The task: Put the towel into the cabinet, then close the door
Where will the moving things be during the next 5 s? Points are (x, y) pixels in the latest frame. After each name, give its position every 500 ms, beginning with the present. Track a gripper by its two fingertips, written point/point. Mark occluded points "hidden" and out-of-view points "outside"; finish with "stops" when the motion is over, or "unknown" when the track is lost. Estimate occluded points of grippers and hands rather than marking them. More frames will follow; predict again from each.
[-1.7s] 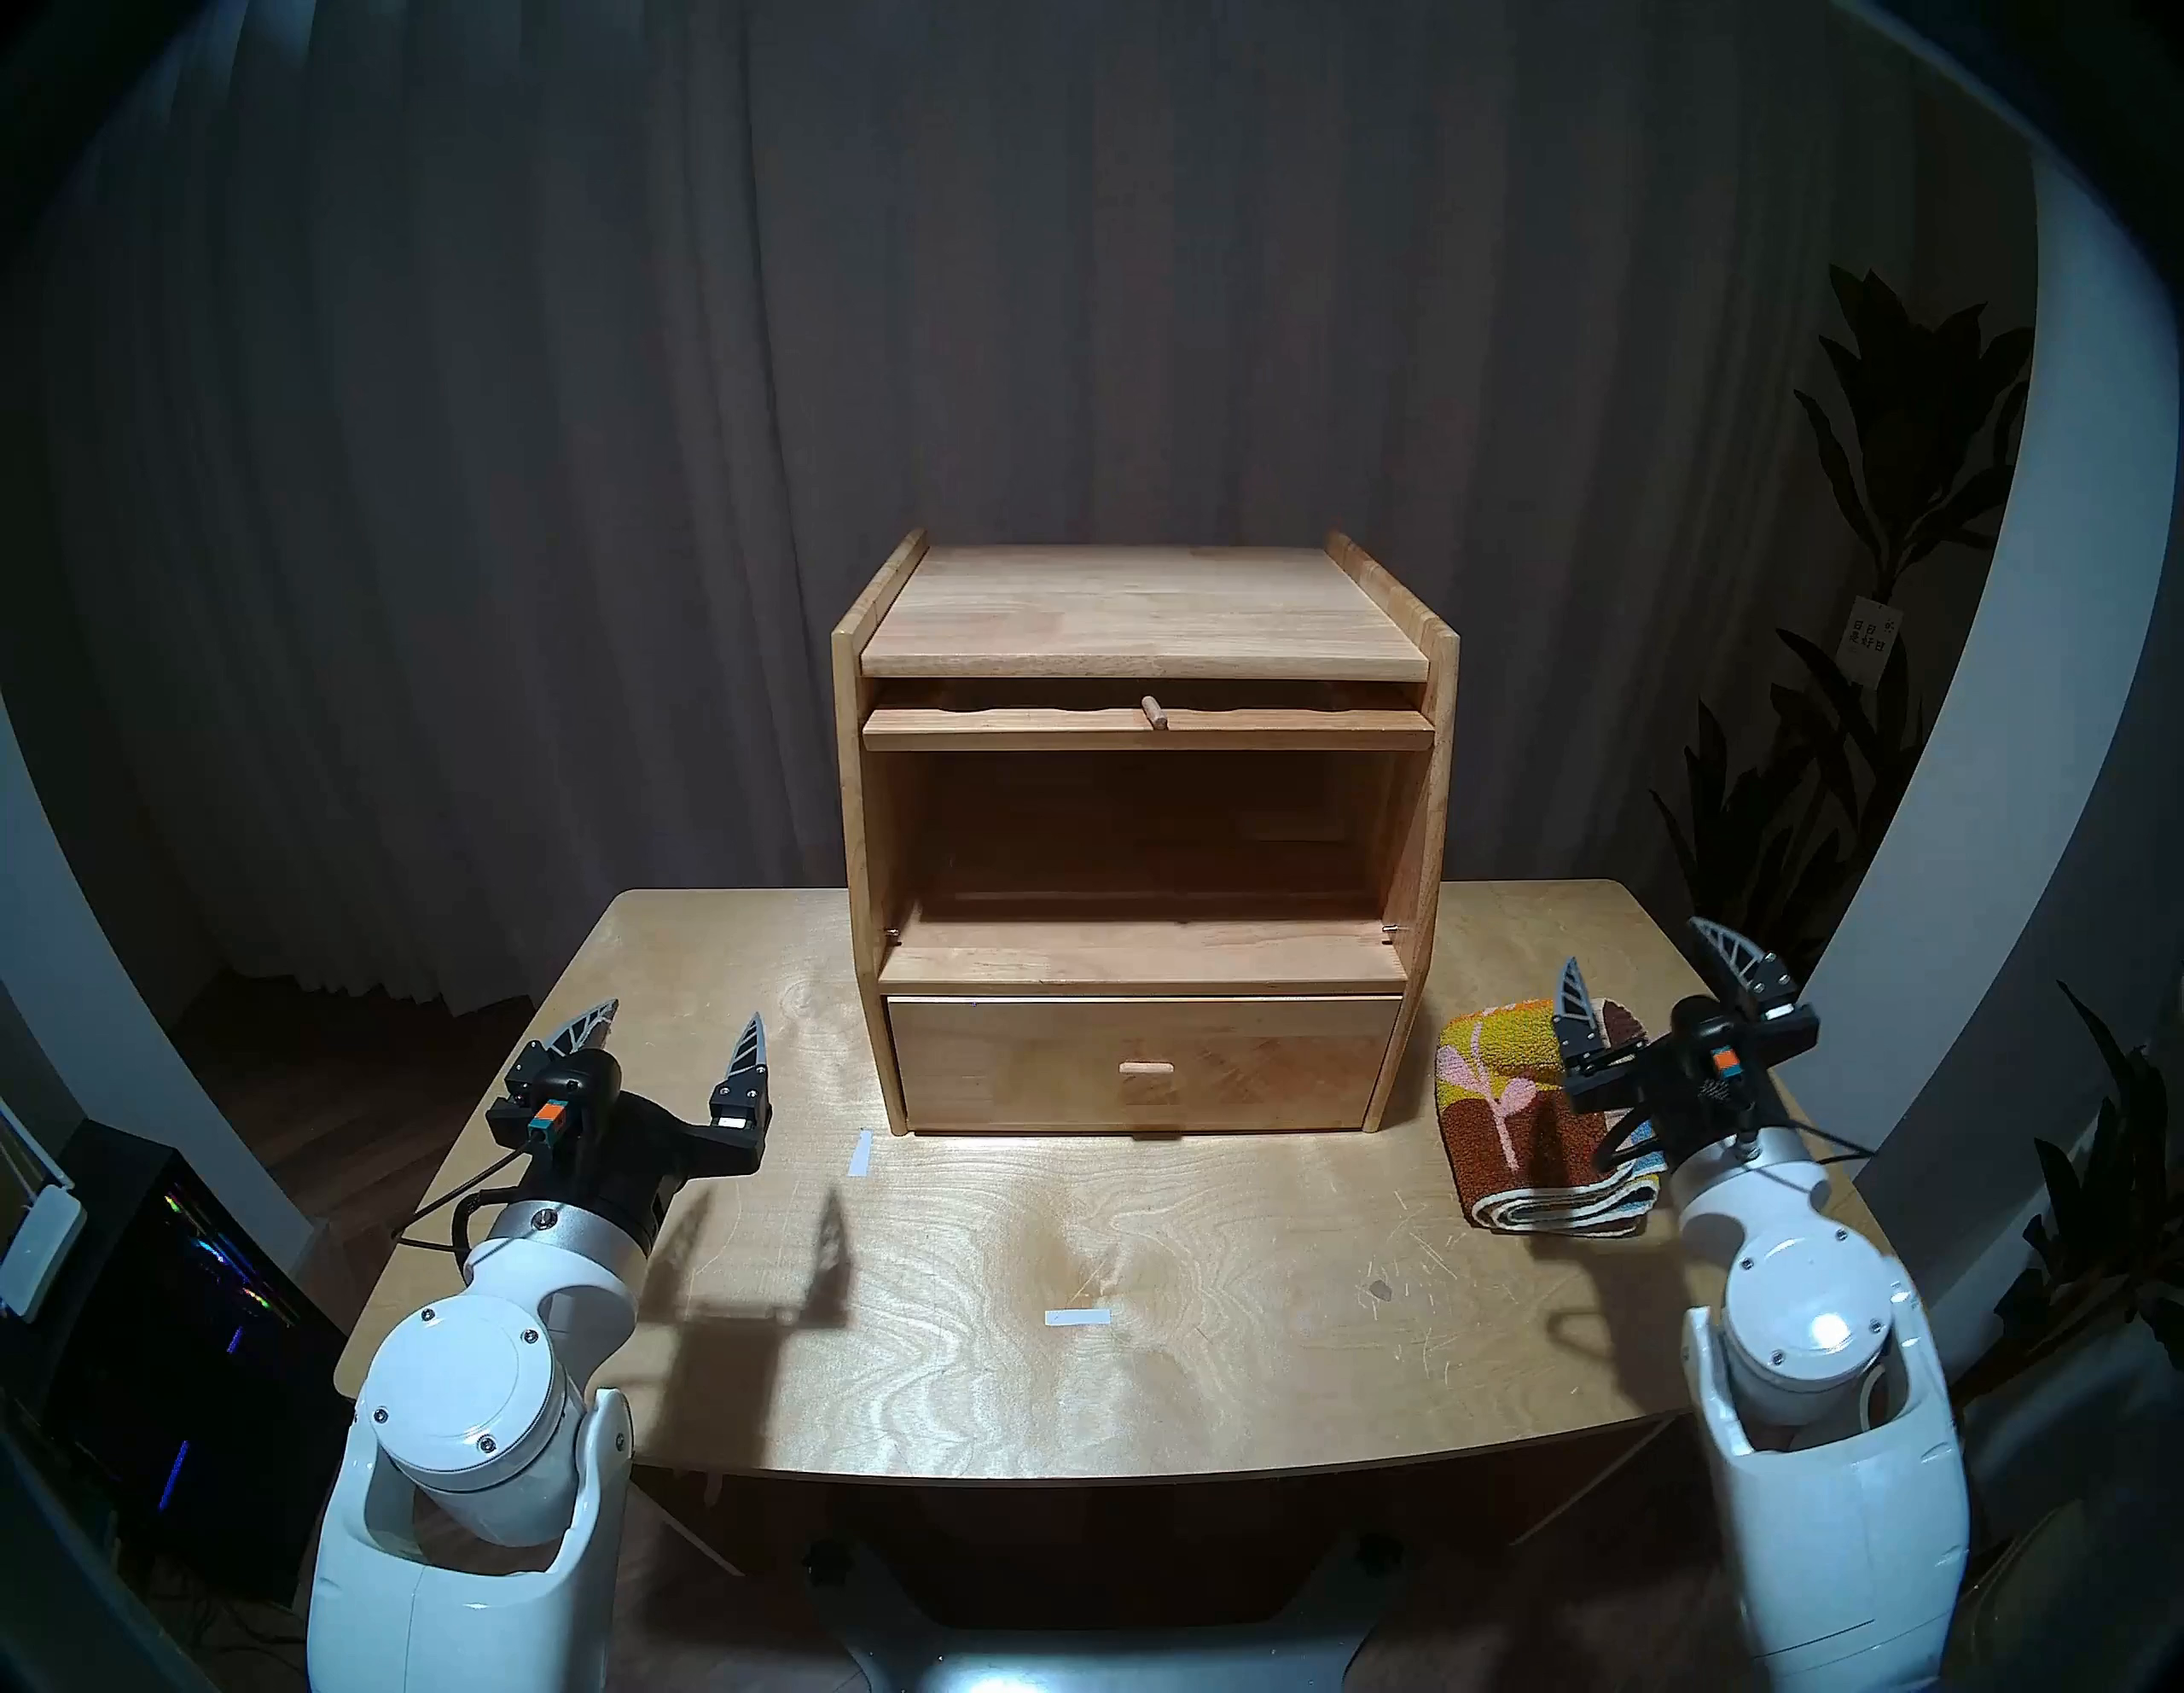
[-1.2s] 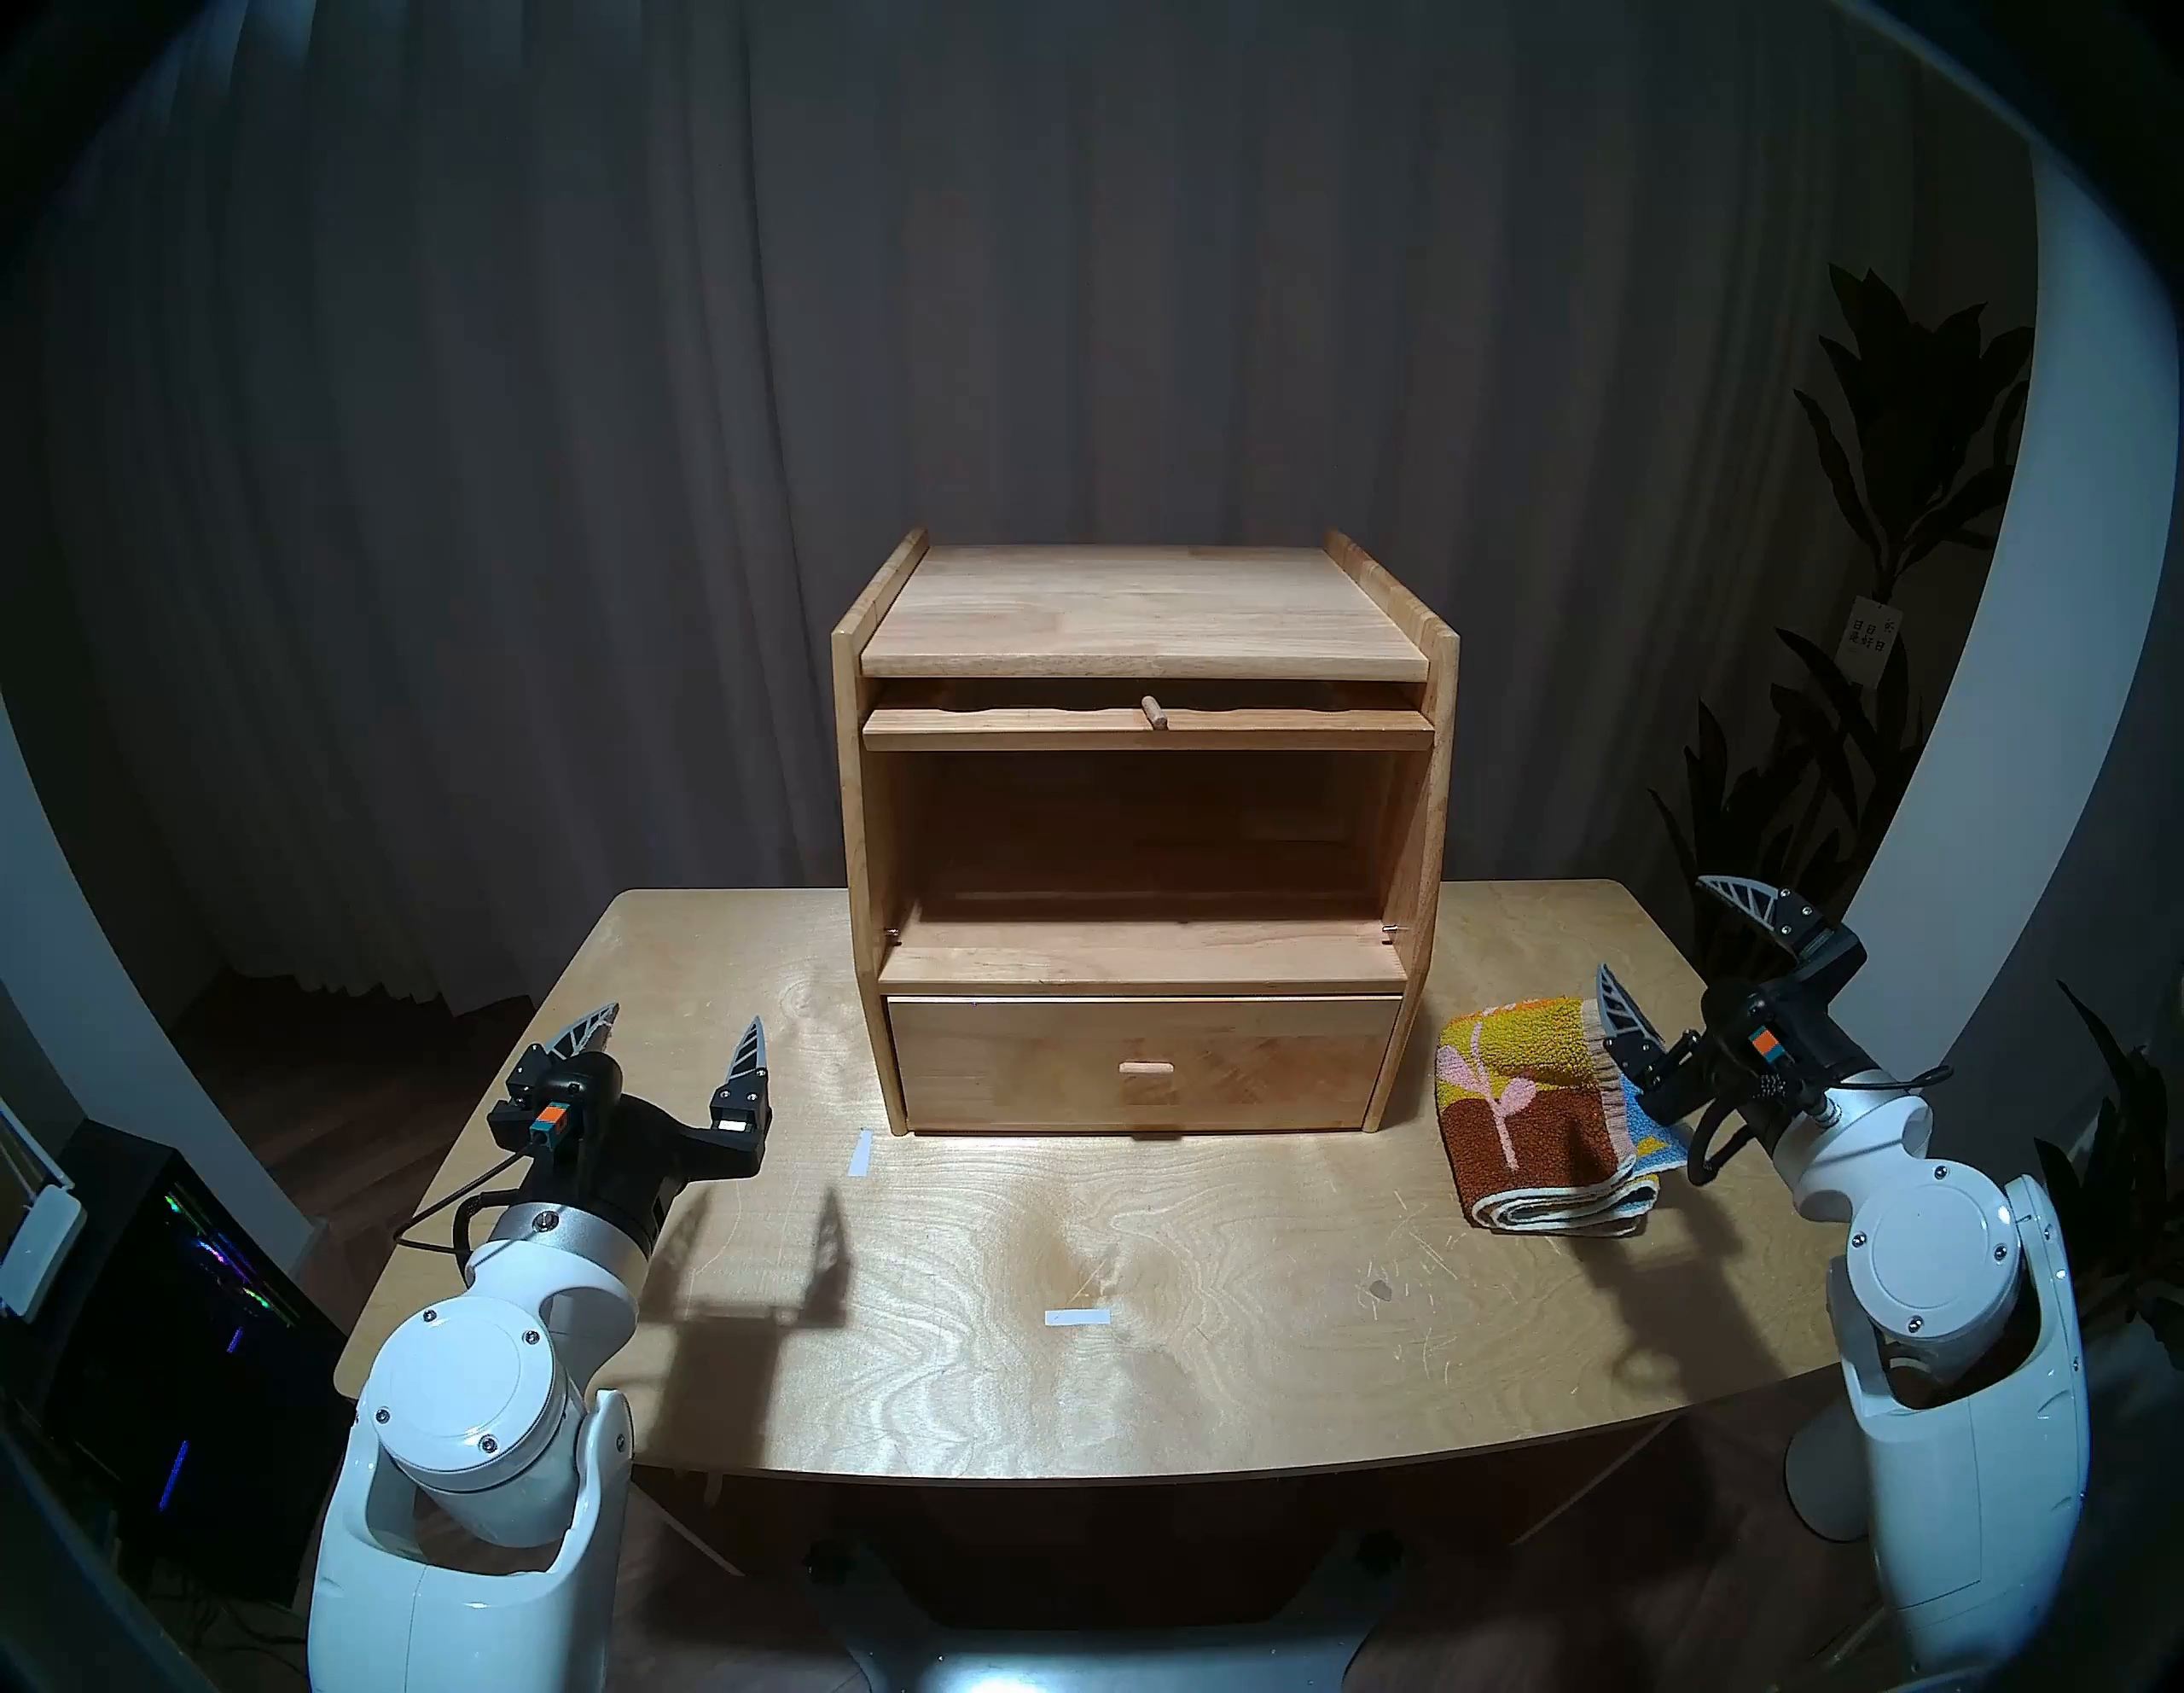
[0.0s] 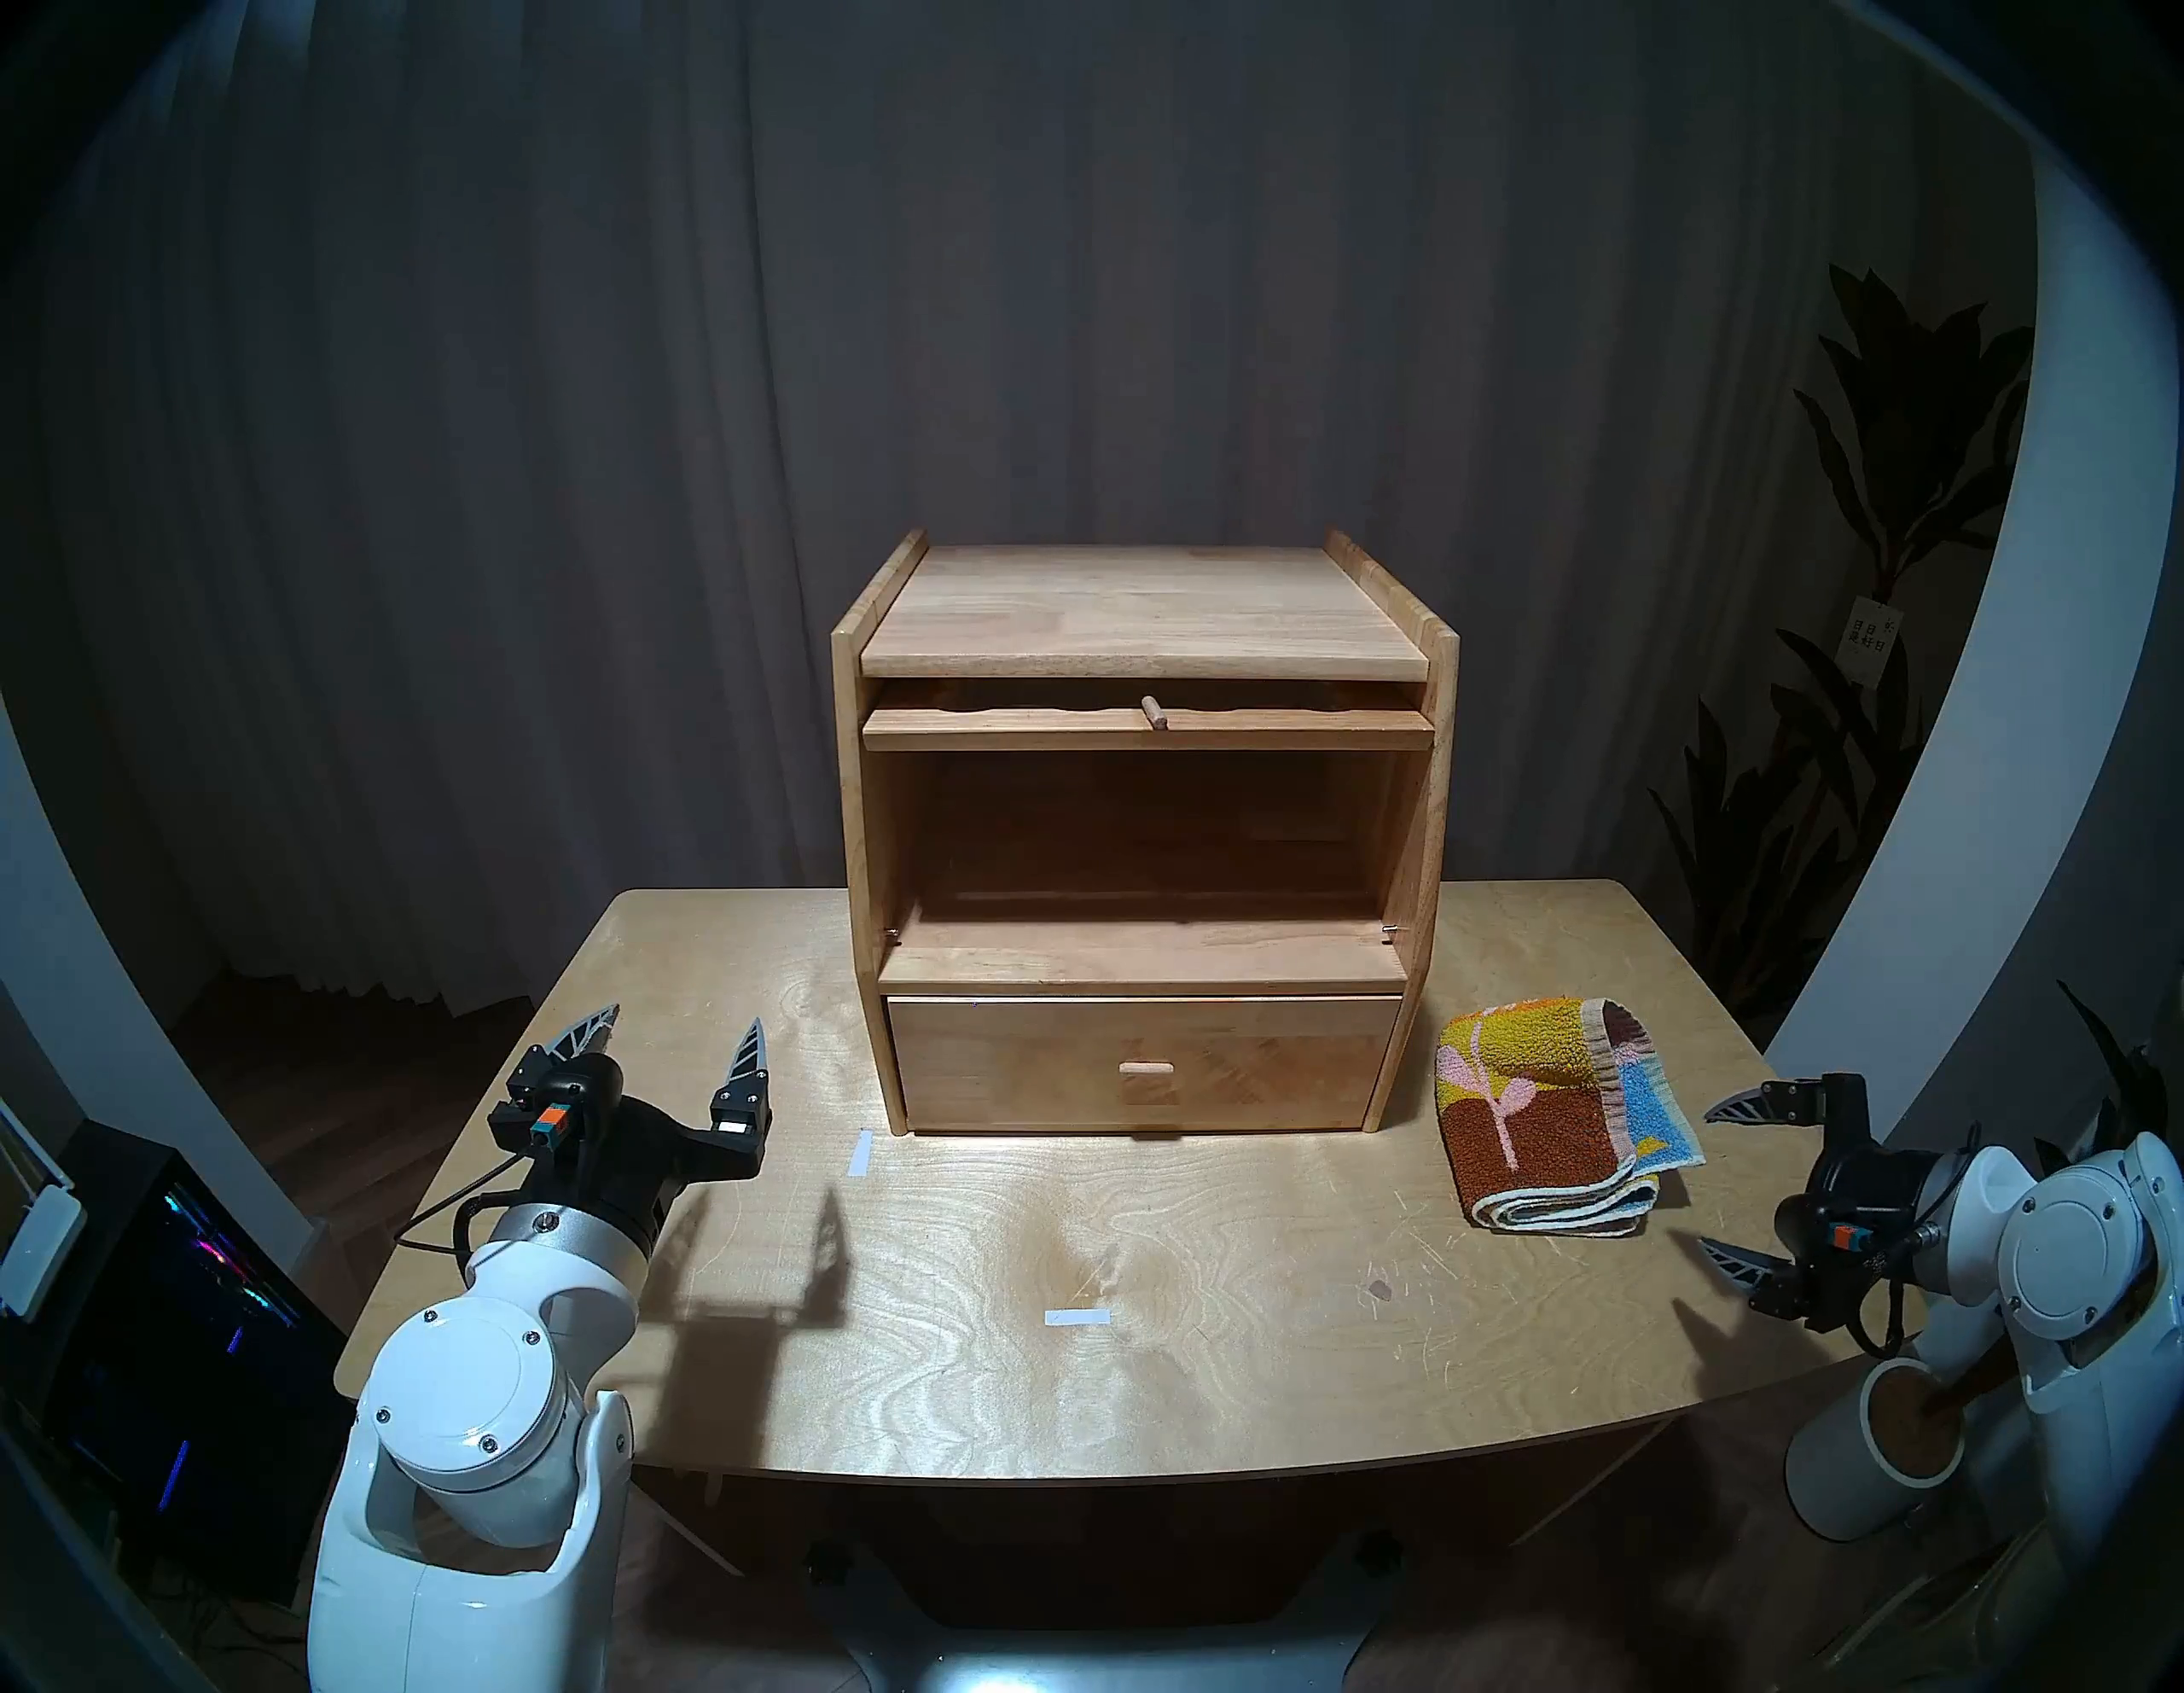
folded multicolored towel: (1556, 1113) (1556, 1113) (1556, 1113) (1547, 1098) (1538, 1083) (1529, 1068) (1553, 943) (1560, 880) (1563, 870) (1614, 792) (1505, 837)
robot's right gripper: (1709, 1117)/(1703, 1234) (1659, 1107)/(1633, 1211) (1611, 1100)/(1617, 1209) (1574, 1138)/(1592, 1245) (1553, 1109)/(1555, 1207) (1545, 1123)/(1544, 1140) (1597, 919)/(1587, 934) (1652, 863)/(1635, 872) (1659, 889)/(1642, 893) (1735, 818)/(1721, 822) (1623, 885)/(1617, 887)

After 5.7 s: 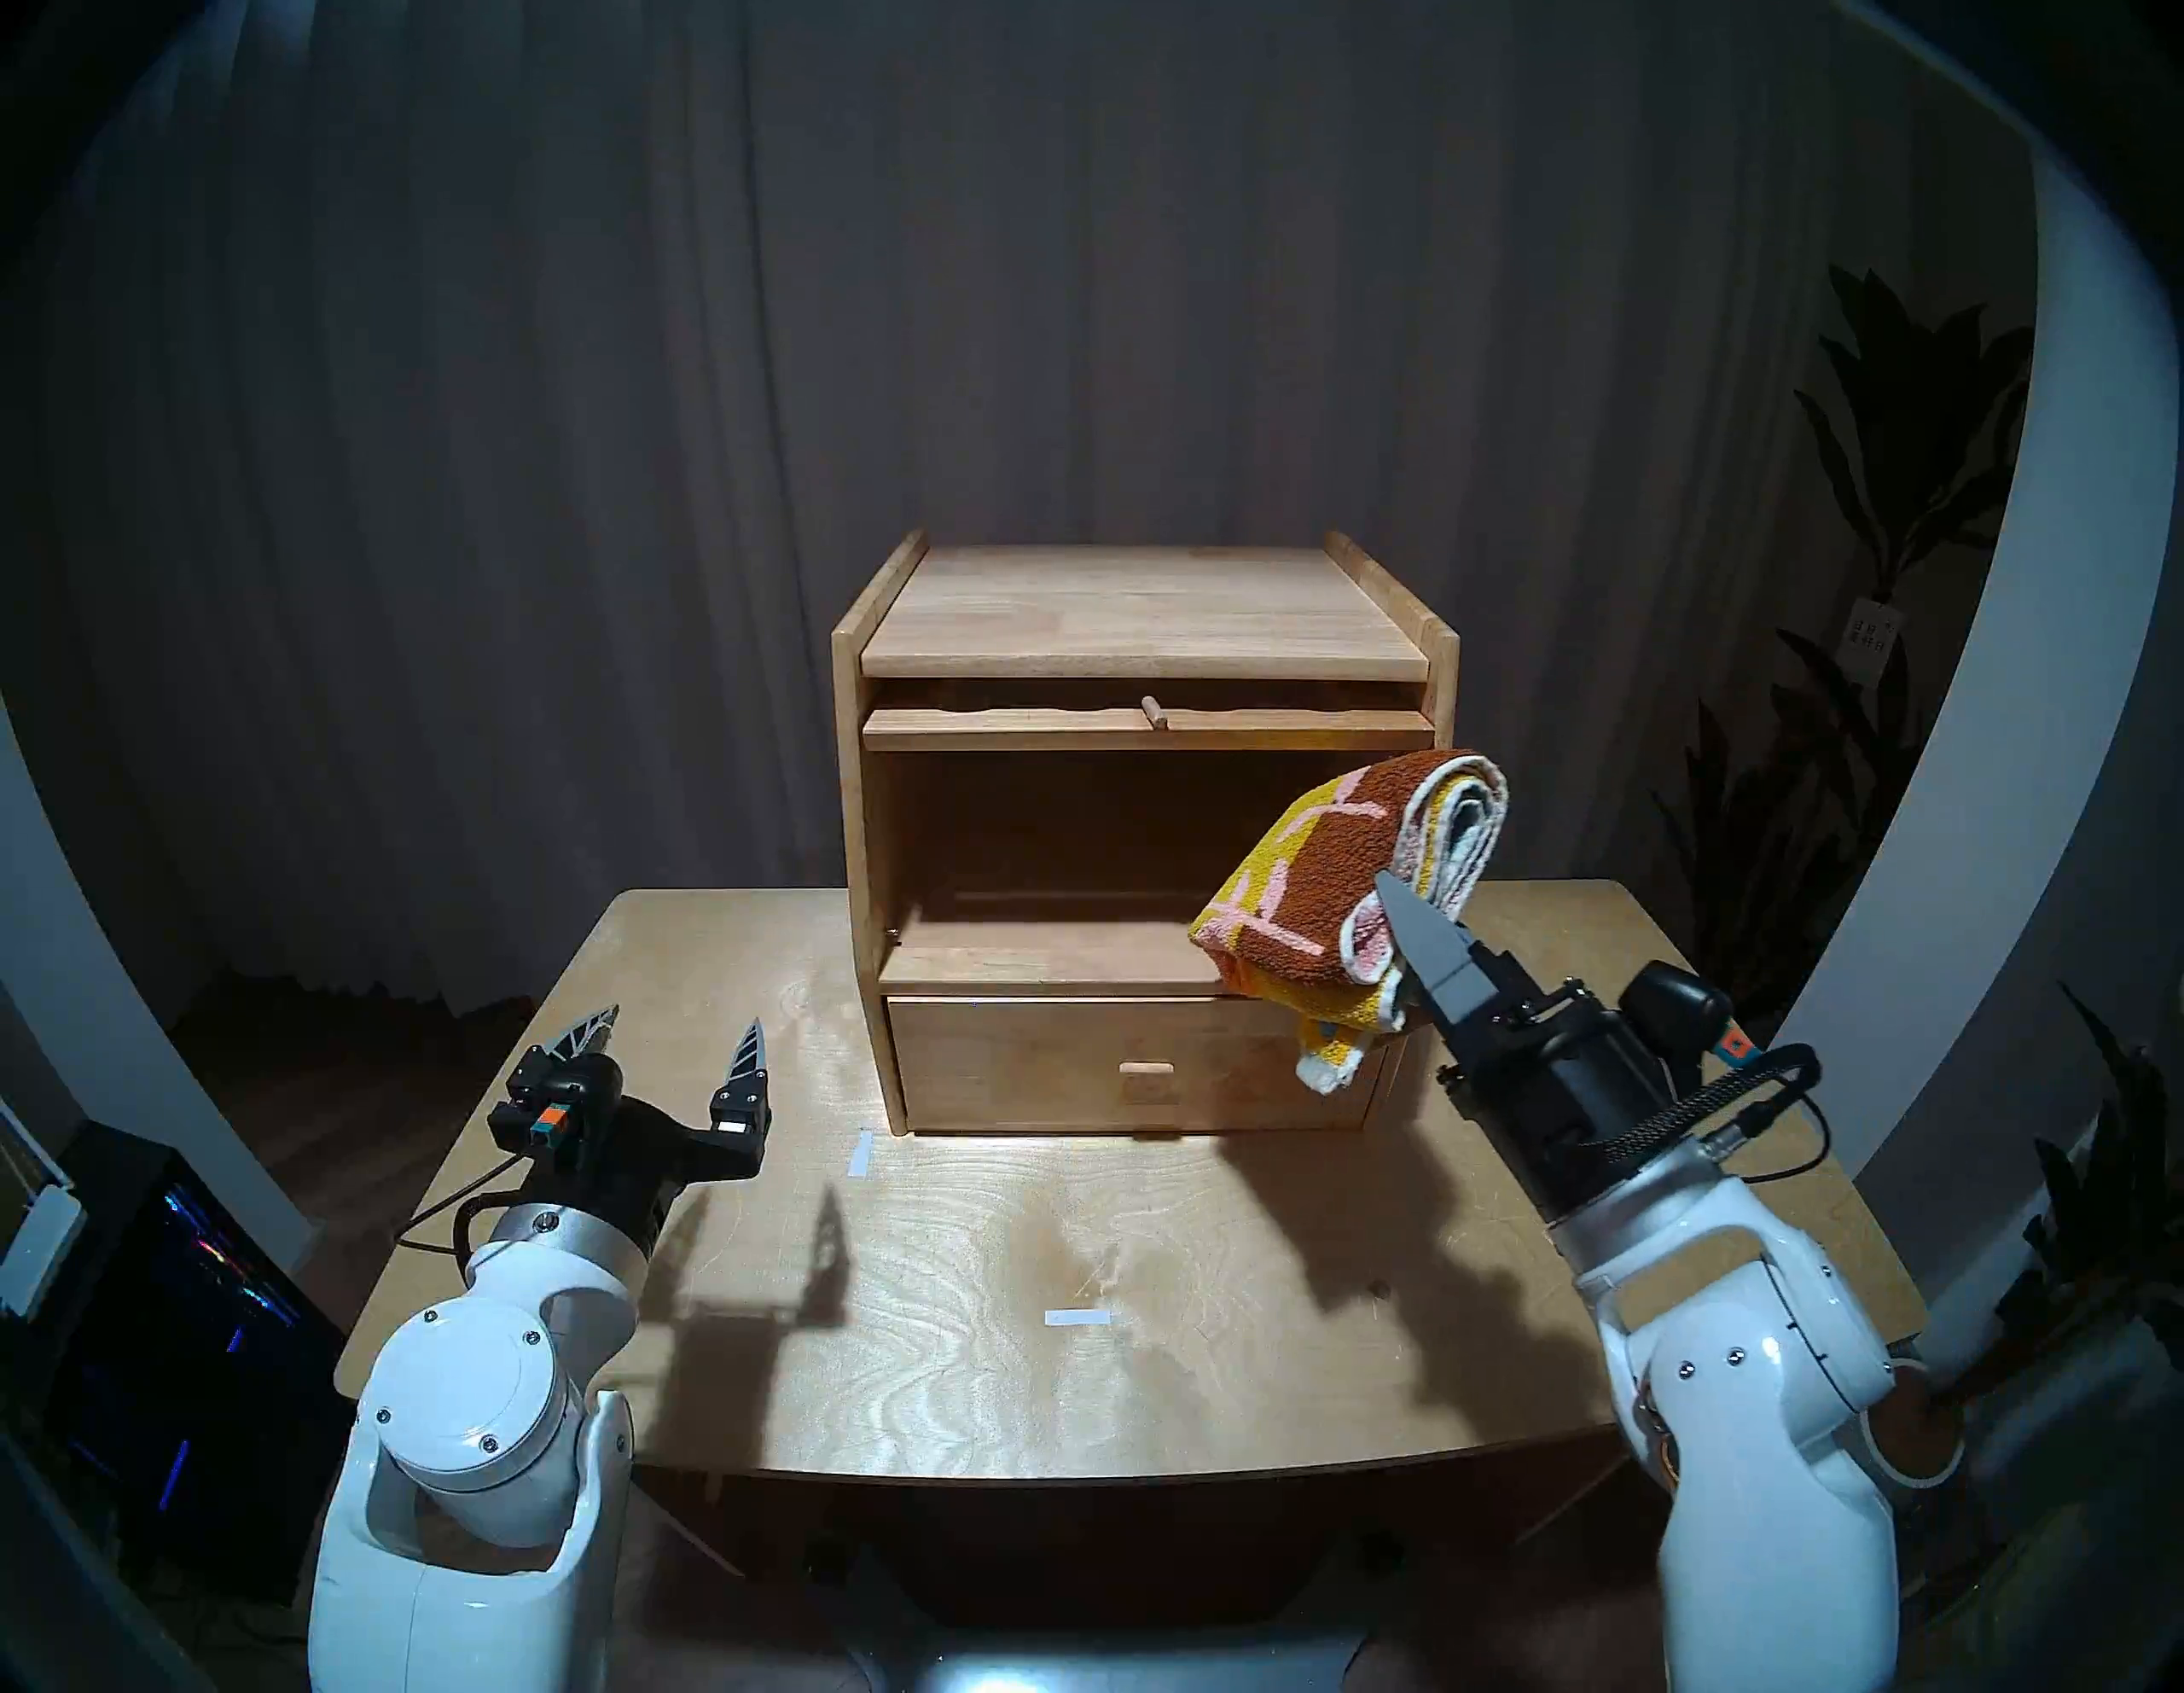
folded multicolored towel: (1351, 901) (1276, 857) (1259, 870) (1228, 853) (1197, 836) (1186, 819) (1188, 810) (1199, 811) stops
robot's right gripper: (1395, 888)/(1386, 885) (1309, 850)/(1296, 849) (1285, 858)/(1271, 861) (1234, 848)/(1219, 852) (1219, 825)/(1205, 824) (1186, 806)/(1171, 806) (1175, 785)/(1160, 786) (1210, 748)/(1147, 757) (1252, 758)/(1158, 774) (1290, 757)/(1192, 780) (1257, 827)/(1157, 855)

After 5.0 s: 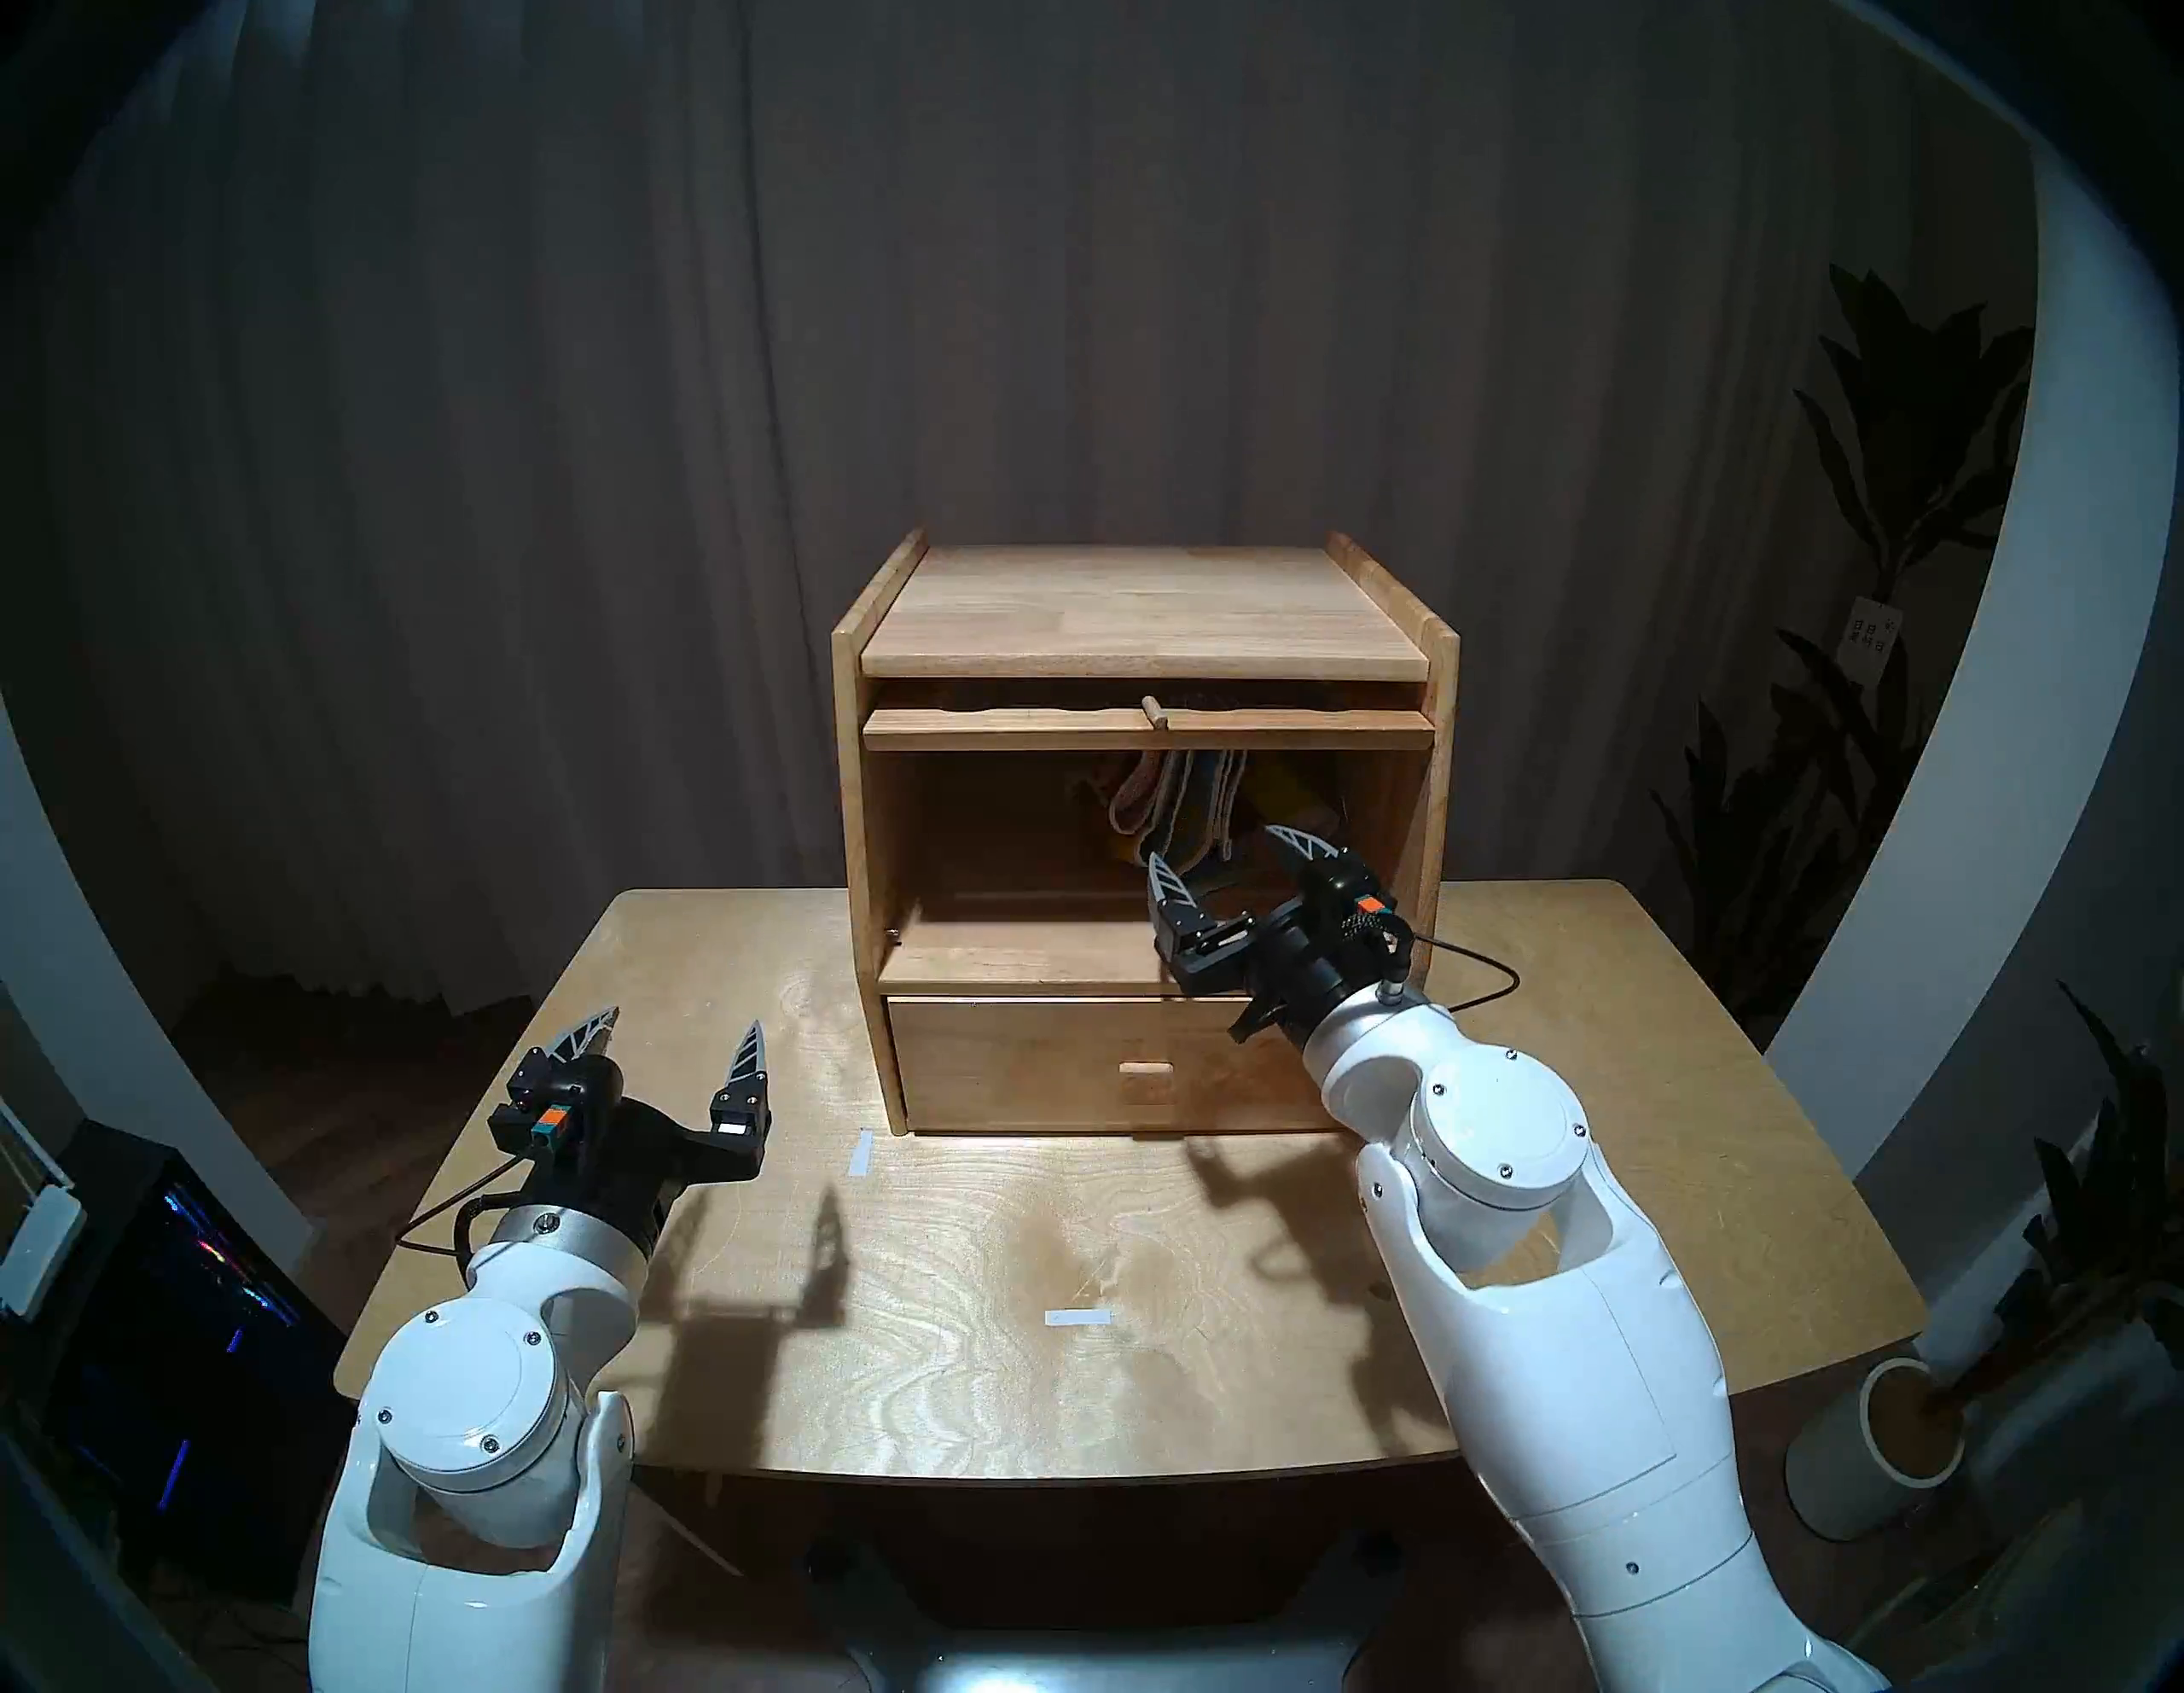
robot's left gripper: (626, 1014)/(748, 1028) (627, 1019)/(748, 1032) (628, 1023)/(748, 1036) (627, 1020)/(748, 1033) (618, 1004)/(741, 1015) (598, 960)/(725, 966) (590, 818)/(731, 829) (726, 724)/(873, 806) (860, 744)/(943, 870) (904, 723)/(926, 828) (937, 684)/(973, 804)
robot's right gripper: (1257, 827)/(1157, 855) (1304, 866)/(1200, 894) (1514, 763)/(1395, 784) (1818, 798)/(1694, 779) (1804, 998)/(1707, 949) (1729, 930)/(1624, 905) (1632, 931)/(1531, 929) (1605, 899)/(1507, 902) (1598, 873)/(1501, 877) stops

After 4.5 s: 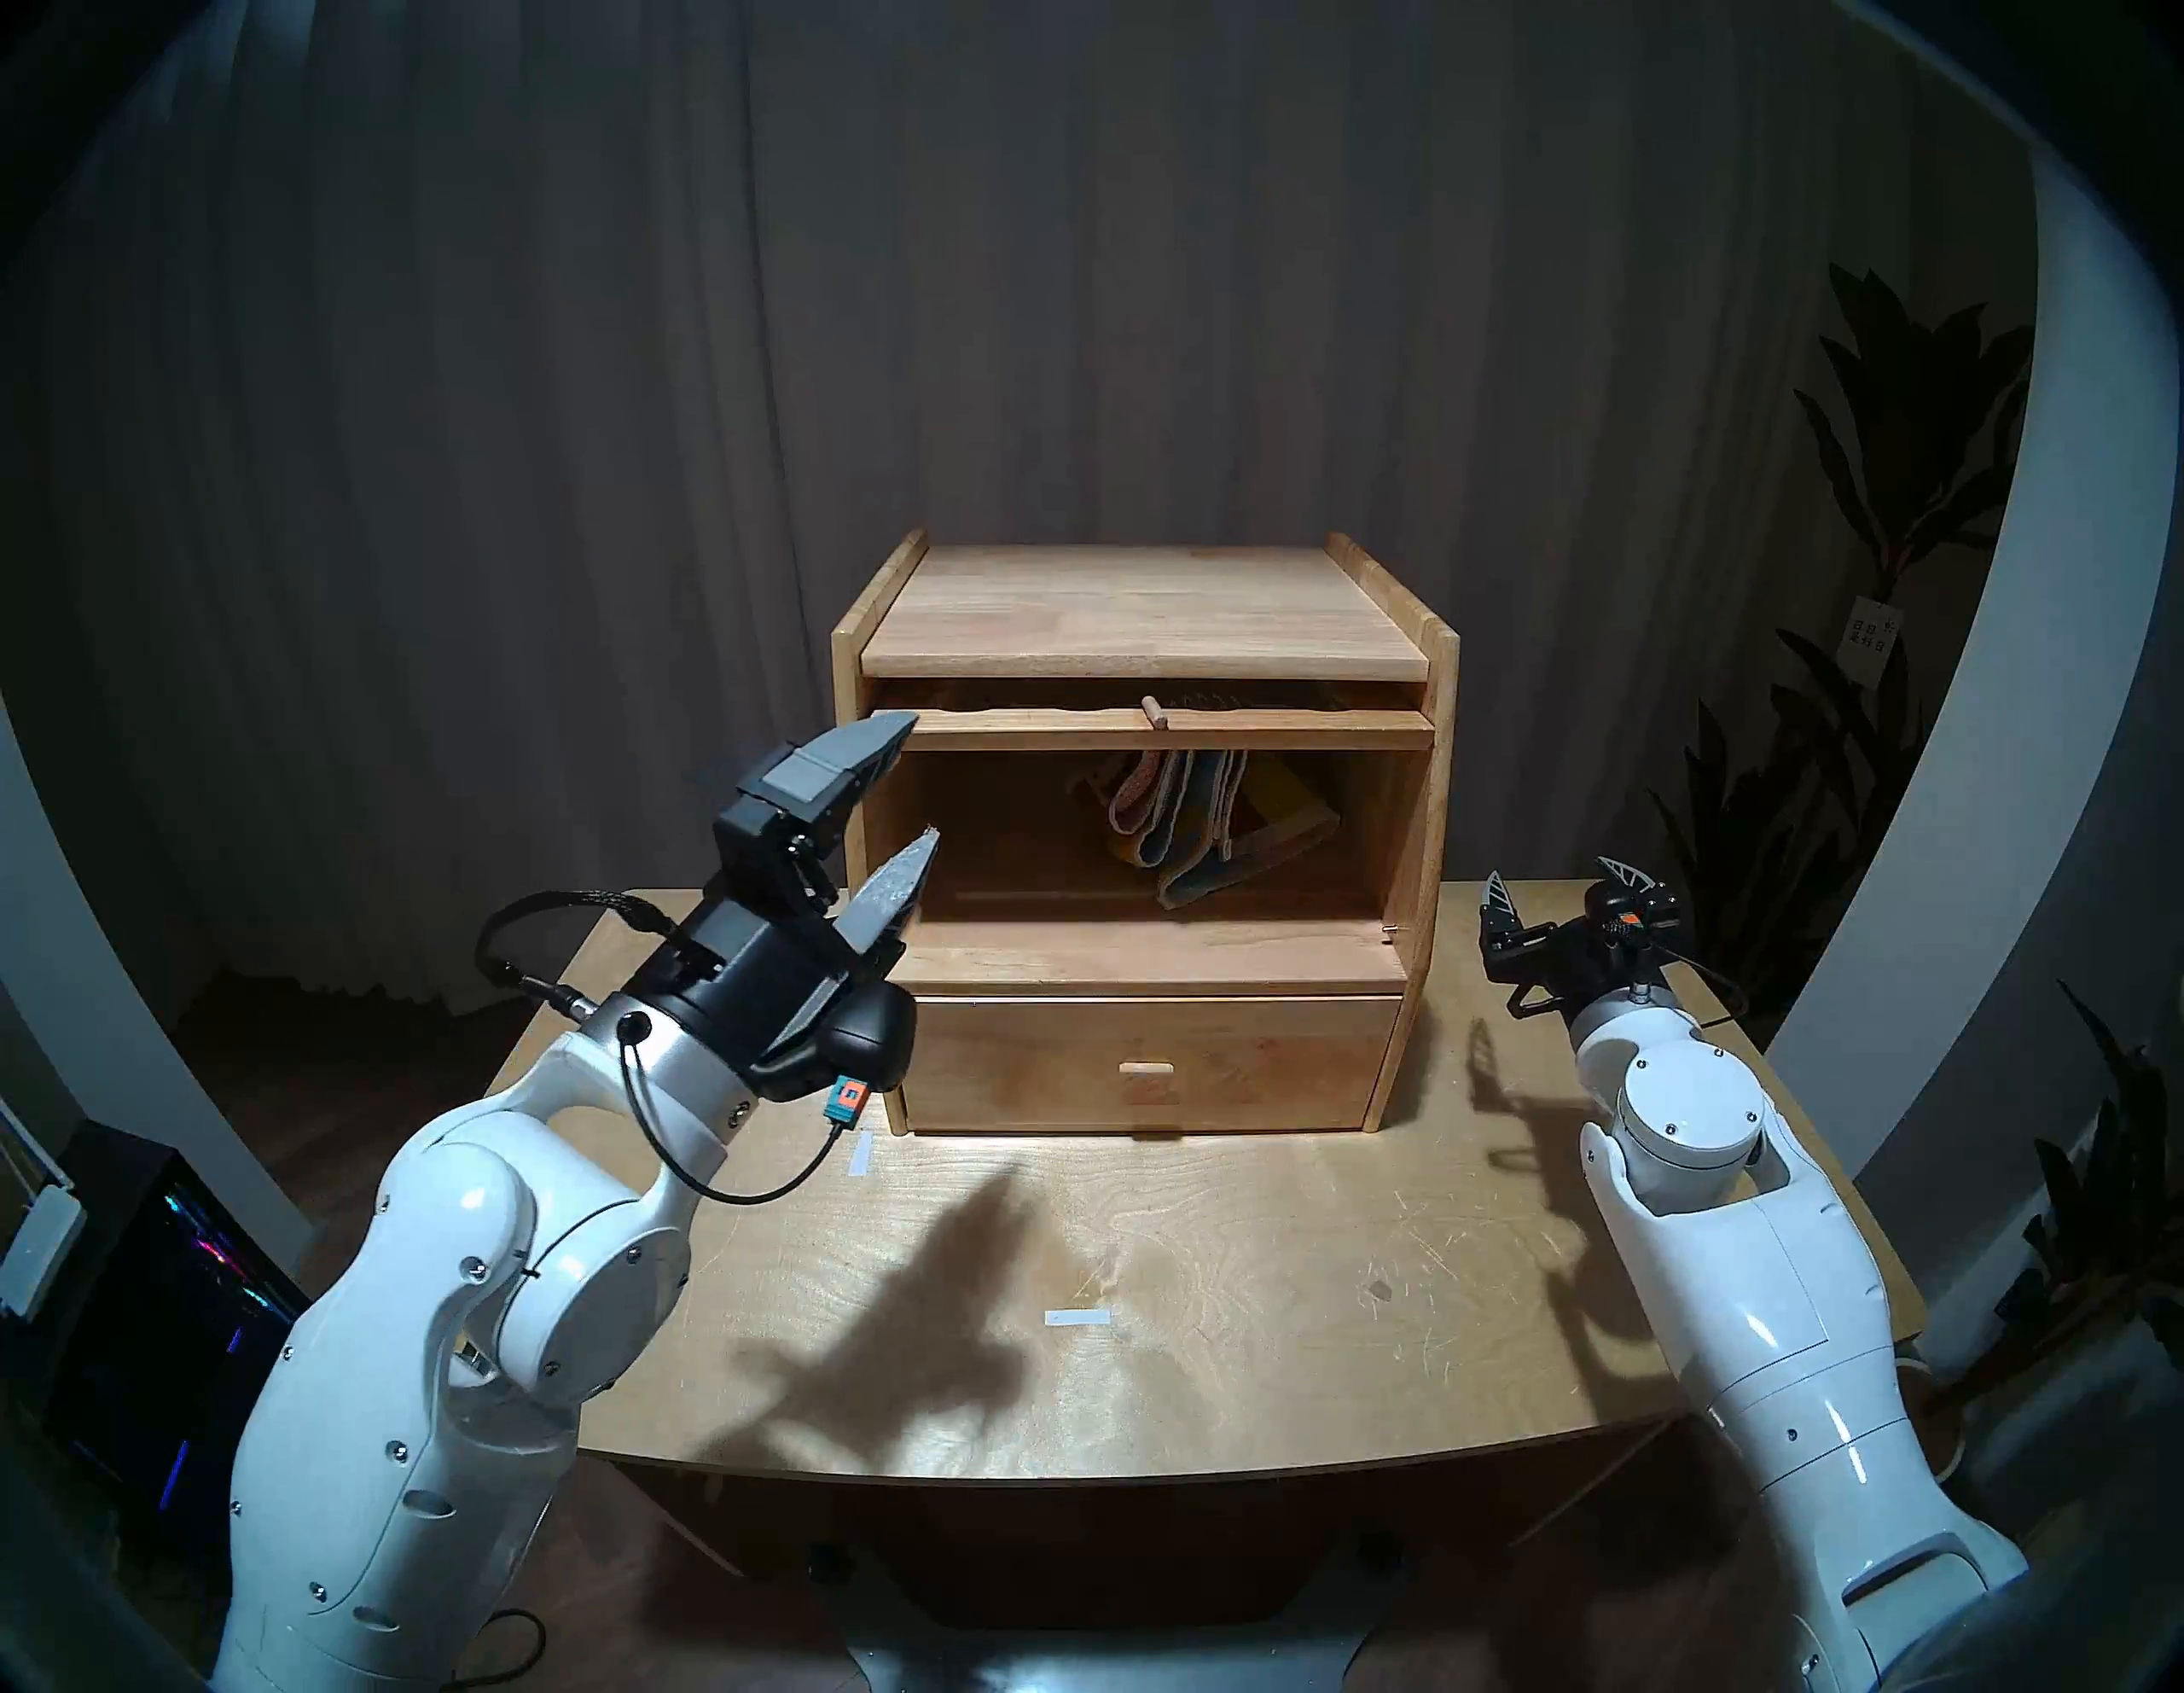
robot's left gripper: (904, 723)/(926, 828) (937, 684)/(973, 804) (962, 723)/(987, 834) (930, 708)/(951, 812) (933, 703)/(966, 813) (943, 700)/(961, 806) (945, 688)/(968, 794) (965, 701)/(984, 805) (970, 704)/(986, 804) (981, 701)/(983, 714) (970, 719)/(973, 729)

